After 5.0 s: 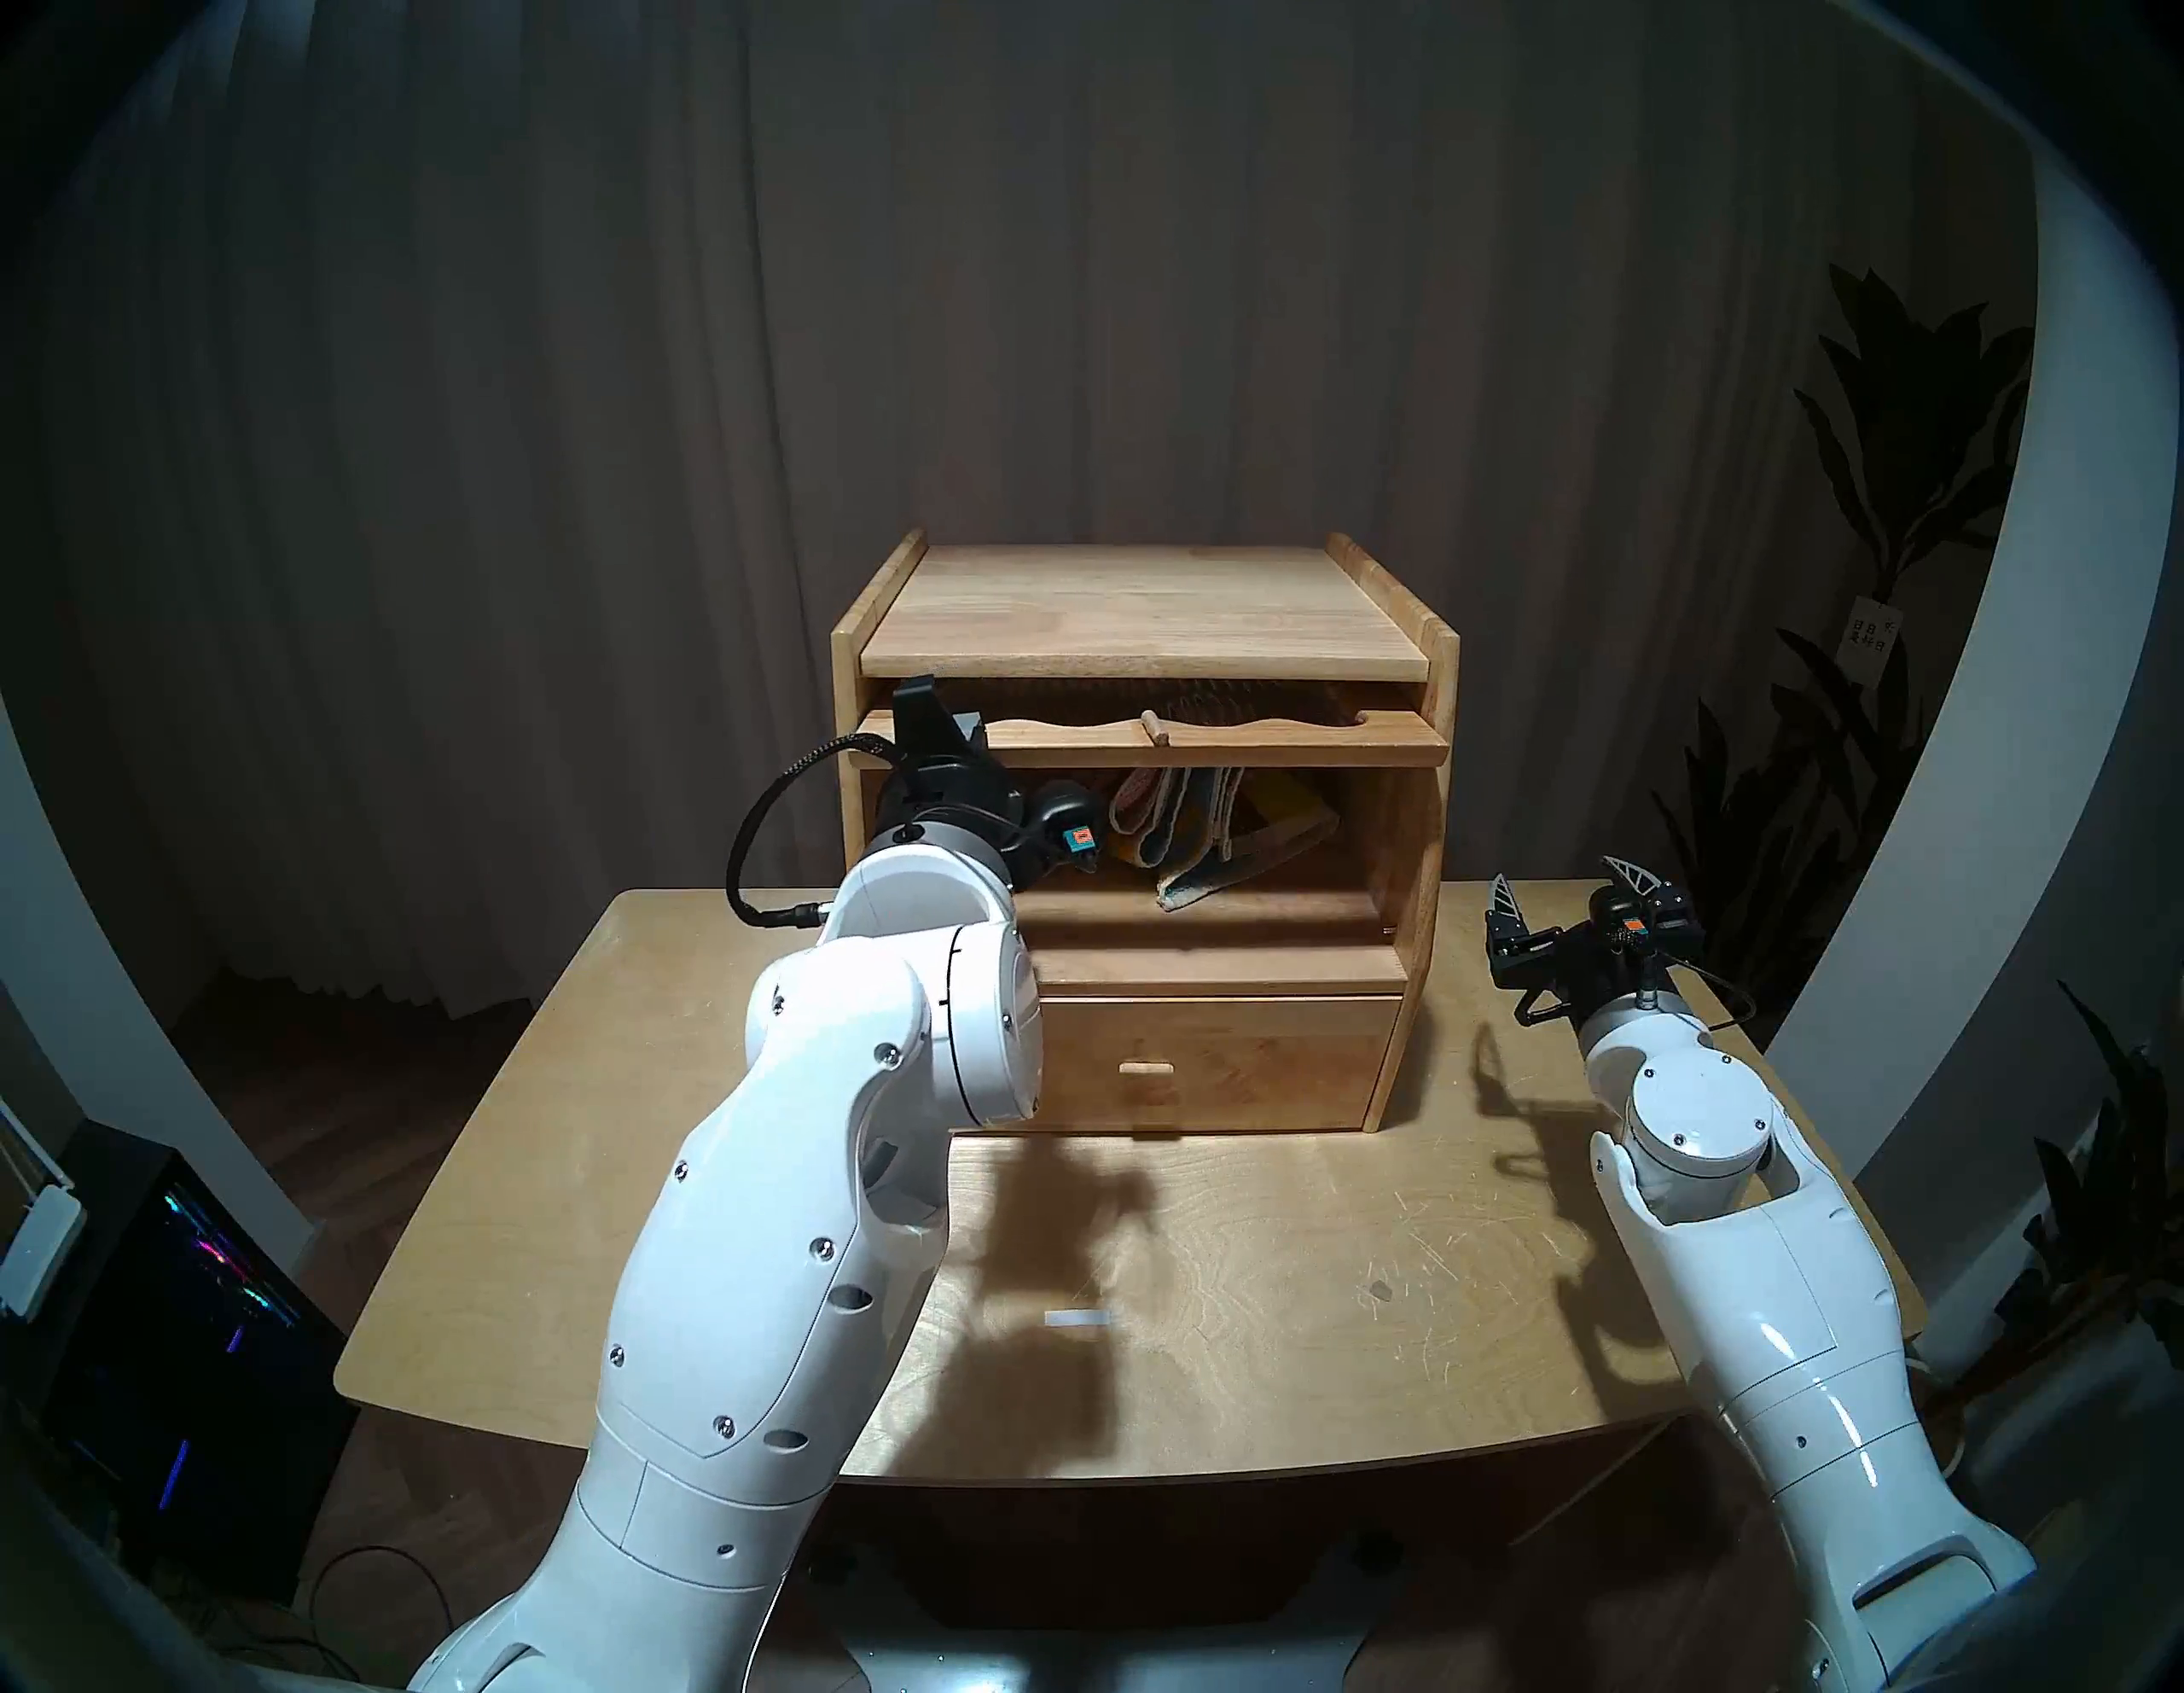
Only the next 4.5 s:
wooden cabinet door with ribbed window: (1150, 717) (1153, 734) (1155, 761) (1156, 787) (1155, 811) (1146, 822) stops
robot's left gripper: (970, 719)/(973, 729) (965, 750)/(969, 760) (946, 783)/(951, 794) (931, 831)/(935, 841) (913, 810)/(983, 924) (978, 907)/(981, 910) (968, 851)/(1055, 911) (659, 750)/(795, 800) (414, 838)/(551, 873) (463, 851)/(585, 881)

